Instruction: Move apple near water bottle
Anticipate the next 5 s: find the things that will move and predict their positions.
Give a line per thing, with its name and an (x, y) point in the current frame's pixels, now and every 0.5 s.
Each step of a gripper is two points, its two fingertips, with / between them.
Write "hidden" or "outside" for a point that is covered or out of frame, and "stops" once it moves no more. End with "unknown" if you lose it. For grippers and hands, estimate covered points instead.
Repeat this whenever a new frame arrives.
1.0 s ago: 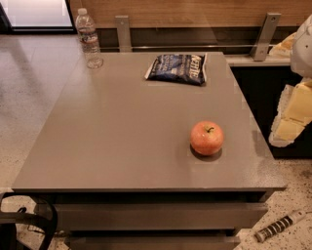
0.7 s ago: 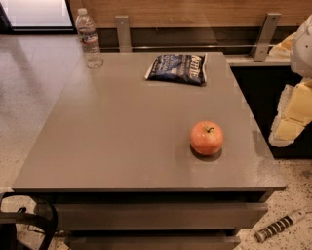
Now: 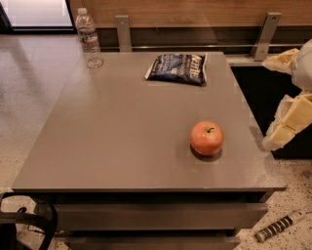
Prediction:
red apple: (207, 138) (207, 138) (207, 138) (207, 138) (207, 138) (206, 138) (205, 139) (203, 139) (201, 140) (201, 140) (202, 122)
robot gripper: (263, 63)/(265, 146) (257, 73)/(251, 151) (246, 80)/(237, 156) (235, 89)/(227, 163) (221, 98)/(212, 167) (209, 106)/(199, 167) (203, 114)/(193, 162) (197, 122)/(188, 158) (193, 126)/(186, 153) (192, 126)/(185, 153) (194, 109)/(186, 135)

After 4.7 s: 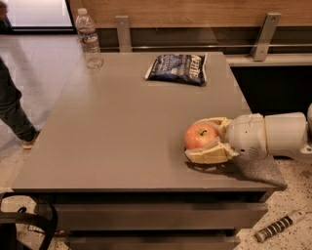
red apple: (201, 140) (202, 113) (191, 85) (173, 58) (162, 47) (157, 45) (156, 46) (148, 49) (137, 52) (127, 56) (120, 61)
robot gripper: (192, 126)/(185, 153) (195, 100)/(187, 125) (184, 75)/(174, 97) (165, 50)/(155, 67) (154, 40)/(144, 55) (148, 39)/(139, 52) (148, 40)/(139, 52) (140, 42)/(132, 53) (130, 45)/(123, 55) (120, 49)/(113, 58) (113, 53)/(105, 62)

